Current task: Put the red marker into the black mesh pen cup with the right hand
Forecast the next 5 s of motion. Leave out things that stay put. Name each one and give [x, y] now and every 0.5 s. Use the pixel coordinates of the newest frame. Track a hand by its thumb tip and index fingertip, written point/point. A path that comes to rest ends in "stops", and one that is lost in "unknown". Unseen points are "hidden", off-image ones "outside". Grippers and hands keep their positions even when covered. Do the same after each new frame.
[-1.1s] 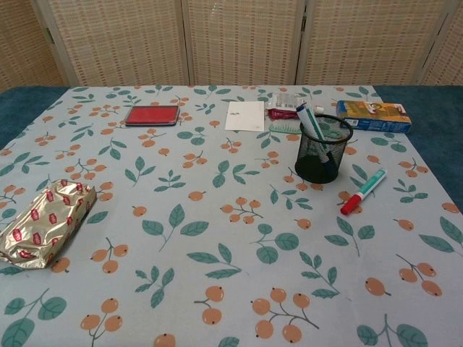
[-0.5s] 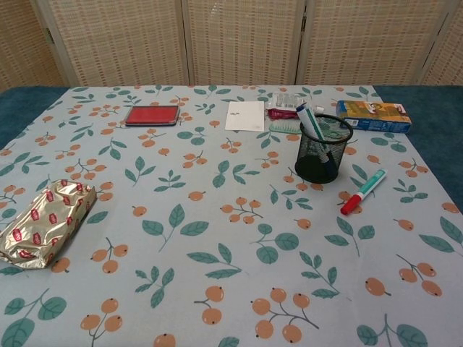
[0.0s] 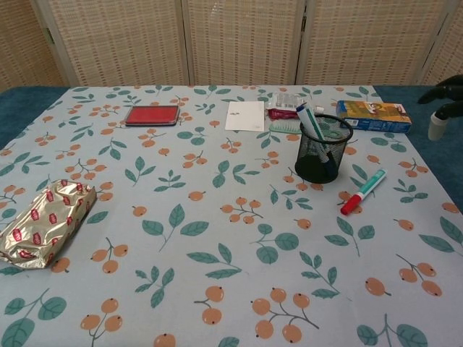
red-capped marker: [363, 192] [363, 192] [363, 192] [363, 192] [363, 192] [366, 194] [368, 188] [356, 139] [331, 88] [308, 103] [307, 127]
black mesh pen cup: [321, 148] [321, 148] [321, 148] [318, 148] [313, 146] stops
blue-capped marker: [317, 139] [317, 139] [316, 139] [312, 138] [307, 136] stops
right robot hand: [462, 163]/[434, 137] [428, 177]/[406, 156] [392, 189]/[372, 171] [376, 201]/[362, 184] [368, 201]/[363, 186] [365, 200]/[360, 191] [363, 198]/[356, 188] [351, 148]/[348, 130] [328, 89]/[328, 65] [303, 98]/[305, 80] [308, 118]/[306, 79]

